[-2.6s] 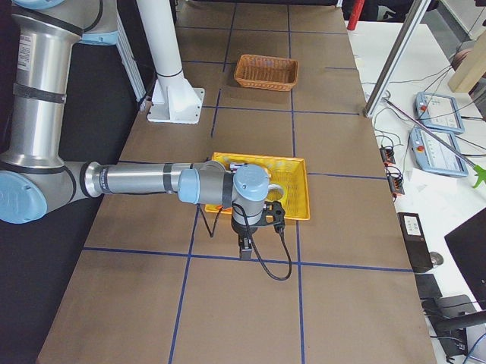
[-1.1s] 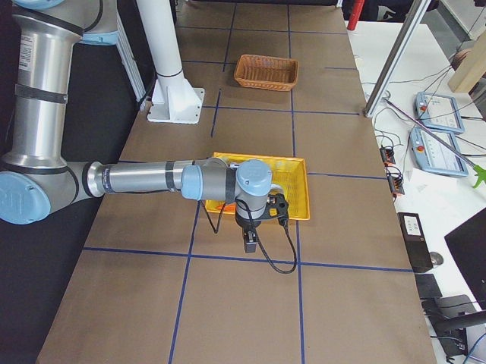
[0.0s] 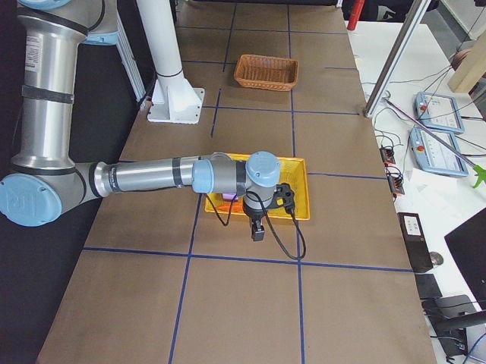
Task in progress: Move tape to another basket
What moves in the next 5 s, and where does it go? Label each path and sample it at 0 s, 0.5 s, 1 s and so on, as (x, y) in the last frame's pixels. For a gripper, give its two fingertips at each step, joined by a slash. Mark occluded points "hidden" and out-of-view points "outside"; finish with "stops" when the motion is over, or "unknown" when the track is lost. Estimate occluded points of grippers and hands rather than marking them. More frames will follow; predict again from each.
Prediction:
yellow tape roll: (273, 196) (273, 196) (273, 196) (273, 196) (273, 196) (273, 182) (273, 169) (273, 128) (273, 80) (261, 63) (252, 49)
robot's left gripper: outside outside outside outside outside outside outside (287, 6)/(288, 7) (283, 31)/(284, 31) (276, 36)/(279, 29) (262, 33)/(266, 17)
robot's right gripper: (250, 211)/(255, 236) (268, 189)/(273, 211) (282, 187)/(287, 207) (279, 190)/(283, 209) (276, 195)/(279, 209) (275, 201)/(276, 208) (277, 180)/(278, 184) (279, 129)/(279, 133) (267, 90)/(266, 94) (255, 69)/(254, 73) (247, 54)/(246, 58)

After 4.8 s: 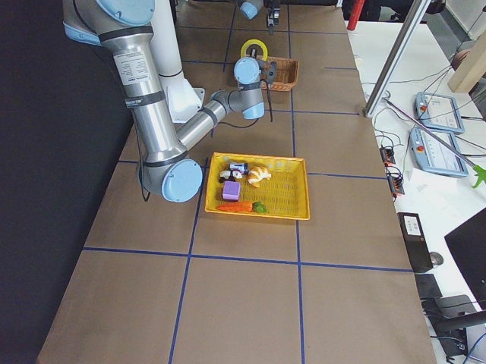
yellow tape roll: (254, 52) (249, 44) (244, 37) (241, 32) (238, 30) (240, 29) (240, 27) (251, 41) (260, 54) (262, 60) (261, 63)
robot's left gripper: (268, 34)/(273, 22) (249, 30)/(254, 11) (244, 28)/(248, 6) (243, 27)/(248, 4) (241, 27)/(245, 6) (243, 18)/(243, 18) (242, 17)/(242, 17) (252, 33)/(252, 32) (265, 57)/(265, 57) (265, 63)/(265, 63) (263, 68)/(263, 68)
robot's right gripper: (250, 59)/(249, 63) (245, 47)/(244, 51) (241, 43)/(240, 47) (236, 40)/(234, 44) (235, 39)/(233, 43) (237, 35)/(233, 46) (240, 34)/(232, 54) (249, 54)/(243, 74) (265, 85)/(259, 106) (277, 102)/(271, 124) (282, 109)/(277, 132)

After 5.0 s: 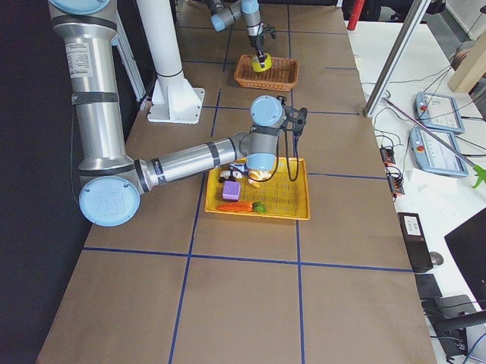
yellow tape roll: (261, 63) (263, 68) (265, 73) stops
robot's left gripper: (263, 67)/(263, 67) (265, 72)/(265, 72) (265, 72)/(266, 74) (271, 56)/(272, 61) (281, 18)/(280, 23) outside outside outside outside stops
robot's right gripper: (282, 109)/(277, 132) (282, 110)/(276, 133) (282, 111)/(276, 134) (285, 114)/(279, 137) (292, 127)/(288, 150) (300, 150)/(301, 174) (285, 190)/(291, 215) (256, 218)/(259, 245) (251, 217)/(254, 243) stops

